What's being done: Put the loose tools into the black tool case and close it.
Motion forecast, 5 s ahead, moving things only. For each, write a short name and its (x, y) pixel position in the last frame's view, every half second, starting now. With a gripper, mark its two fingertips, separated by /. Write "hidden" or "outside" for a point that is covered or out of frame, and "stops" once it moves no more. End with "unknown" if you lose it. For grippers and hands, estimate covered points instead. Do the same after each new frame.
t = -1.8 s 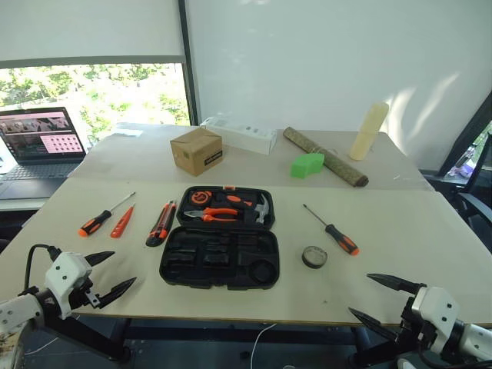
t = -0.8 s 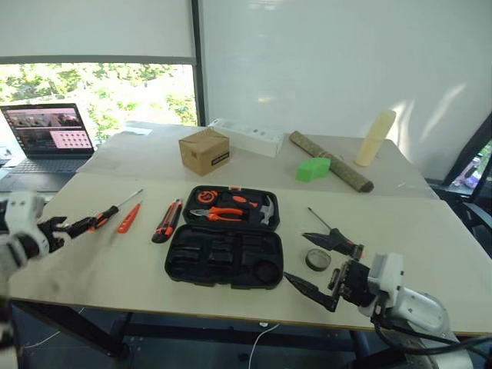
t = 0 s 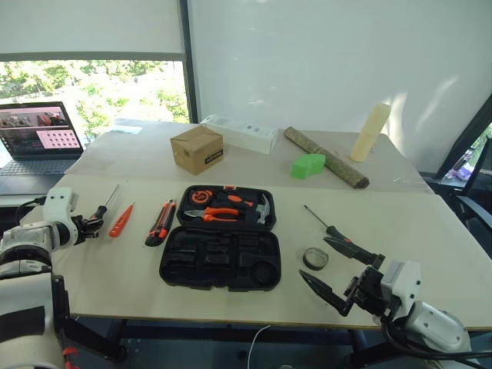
black and orange screwdriver: (100, 213) (185, 223) (209, 232) (212, 234) (213, 235) stops
black and orange screwdriver: (337, 233) (337, 233) (337, 233) (337, 233) (337, 233) (337, 233) (337, 233) (337, 233) (342, 233) (323, 234) (271, 238)
left gripper: (98, 220)/(104, 222) (172, 220)/(174, 229) (195, 229)/(198, 237) (204, 230)/(207, 237) (208, 230)/(207, 240) (210, 232)/(206, 244) (200, 224)/(201, 240) (169, 232)/(175, 256) (156, 242)/(163, 270) (157, 244)/(165, 272) (152, 249)/(162, 277)
right gripper: (323, 238)/(299, 270) (334, 245)/(311, 278) (335, 244)/(310, 277) (334, 245)/(309, 277) (333, 247)/(307, 279) (332, 250)/(306, 281) (374, 269)/(343, 293) (386, 235)/(356, 254) (356, 221)/(341, 232) (323, 232)/(318, 237) (272, 235)/(268, 240)

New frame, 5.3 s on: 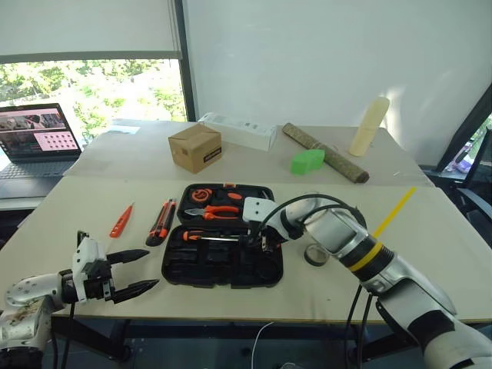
orange voltage tester pen: (122, 221) (122, 221) (122, 221) (122, 221) (122, 221) (122, 221) (122, 221) (122, 221) (163, 227) (206, 239) (206, 250)
left gripper: (150, 251)/(160, 280) (149, 252)/(159, 280) (149, 249)/(160, 278) (150, 248)/(161, 276) (148, 247)/(160, 274) (104, 261)/(124, 277) (69, 264)/(95, 267) (122, 221)/(135, 222) (159, 224)/(166, 230) (198, 233)/(199, 244) (201, 244)/(200, 254)
right gripper: (241, 237)/(238, 242) (242, 240)/(238, 245) (241, 236)/(237, 245) (239, 238)/(236, 245) (233, 238)/(229, 244) (259, 235)/(254, 251) (301, 228)/(288, 259) (295, 208)/(280, 243) (304, 218)/(288, 253) (313, 227)/(296, 261) (312, 225)/(294, 259)

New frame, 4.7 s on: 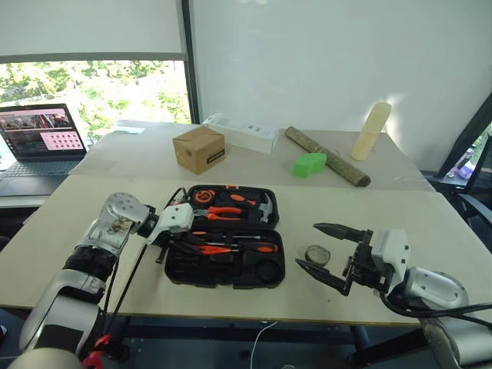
orange and black utility knife: (162, 224) (162, 224) (162, 224) (162, 224) (162, 224) (162, 224) (162, 224) (162, 224) (164, 223) (174, 218) (189, 231)
left gripper: (203, 244)/(202, 254) (199, 244)/(198, 254) (199, 242)/(192, 258) (206, 242)/(197, 252) (210, 246)/(204, 249) (204, 242)/(200, 247) (109, 244)/(130, 256) (127, 232)/(148, 238) (164, 224)/(178, 225) (170, 215)/(176, 227) (184, 224)/(184, 242)

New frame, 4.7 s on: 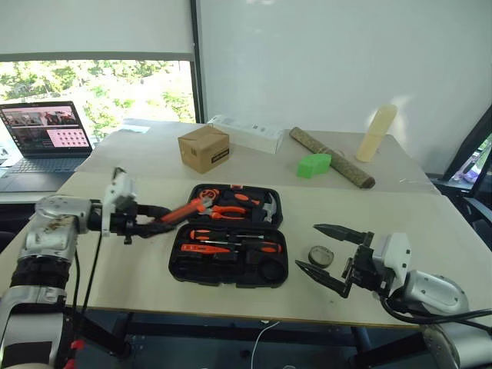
orange and black utility knife: (178, 216) (196, 241) (214, 267) (216, 269) stops
roll of black tape: (316, 257) (316, 257) (316, 257) (316, 257) (316, 257) (316, 257) (318, 258) (321, 259) (325, 261) (293, 266) (273, 270)
left gripper: (172, 211)/(175, 228) (191, 233)/(190, 251) (211, 254)/(205, 275) (211, 259)/(211, 276) (210, 260)/(207, 271) (209, 261)/(203, 266) (202, 255)/(198, 269) (193, 248)/(191, 273) (186, 241)/(187, 277) (190, 245)/(191, 281) (192, 247)/(192, 283)
right gripper: (314, 226)/(295, 261) (314, 225)/(295, 259) (314, 224)/(294, 258) (312, 224)/(292, 257) (311, 225)/(291, 258) (309, 226)/(289, 259) (314, 238)/(298, 266) (317, 250)/(307, 273) (320, 262)/(314, 275) (289, 269)/(284, 281) (268, 271)/(264, 283)

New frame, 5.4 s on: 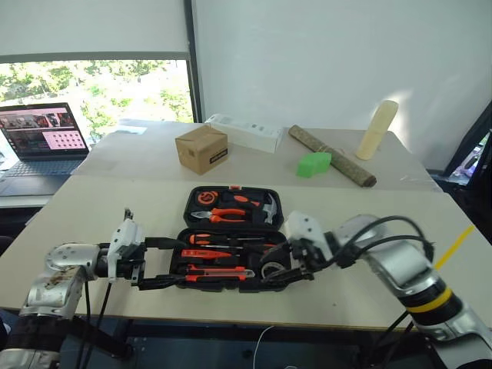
black and orange screwdriver: (214, 238) (214, 238) (214, 238) (214, 241) (214, 241) (214, 241) (214, 241) (214, 241) (209, 240) (218, 251) hidden
black and orange screwdriver: (244, 247) (244, 247) (244, 247) (244, 250) (244, 250) (244, 250) (244, 250) (244, 250) (240, 248) (250, 257) hidden
orange voltage tester pen: (204, 250) (204, 250) (204, 254) (201, 255) (201, 255) (201, 255) (201, 255) (201, 255) (195, 254) (207, 269) hidden
orange and black utility knife: (214, 271) (214, 271) (214, 271) (210, 274) (210, 274) (210, 274) (210, 274) (210, 274) (204, 273) (218, 289) hidden
roll of black tape: (273, 271) (273, 271) (273, 271) (268, 274) (268, 274) (268, 274) (268, 274) (268, 274) (262, 271) (279, 281) hidden
black tool case: (224, 239) (224, 239) (228, 241) (225, 242) (225, 242) (225, 242) (225, 242) (222, 241) (219, 238) (232, 250) (236, 274)
left gripper: (187, 244)/(187, 279) (156, 237)/(162, 242) (173, 245)/(174, 251) (168, 256)/(169, 261) (166, 266)/(167, 271) (146, 239)/(159, 245) (173, 213)/(176, 218) (179, 211)/(179, 216) (175, 211)/(175, 216) (171, 230)/(173, 235) (160, 241)/(166, 262)
right gripper: (261, 258)/(261, 281) (298, 241)/(297, 244) (285, 246)/(285, 251) (282, 258)/(282, 262) (284, 269)/(284, 274) (295, 246)/(284, 262) (275, 214)/(272, 222) (266, 214)/(265, 218) (269, 211)/(269, 215) (288, 222)/(286, 227) (309, 231)/(301, 257)

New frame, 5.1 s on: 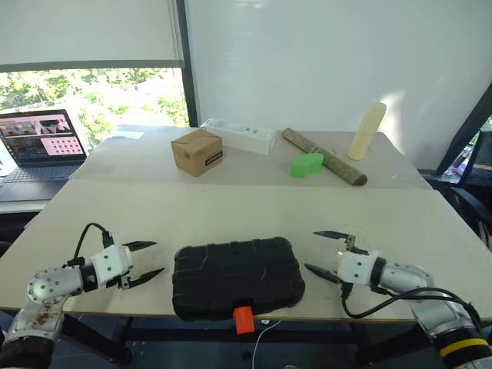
black tool case: (237, 280) (237, 280) (233, 268) (230, 255) (228, 251) stops
left gripper: (157, 243)/(165, 268) (161, 241)/(162, 244) (175, 234)/(175, 236) (188, 226)/(188, 228) (204, 211)/(204, 214) (225, 227)/(226, 230) (225, 227)/(226, 230) (224, 227)/(225, 230) stops
right gripper: (313, 233)/(304, 264) (311, 308)/(310, 314) (299, 286)/(298, 290) (287, 264)/(286, 267) (288, 268)/(288, 270) (268, 268)/(268, 271) (261, 267)/(261, 269) (269, 281)/(268, 284) (258, 277)/(258, 280) (253, 273)/(251, 277) (257, 268)/(252, 276)

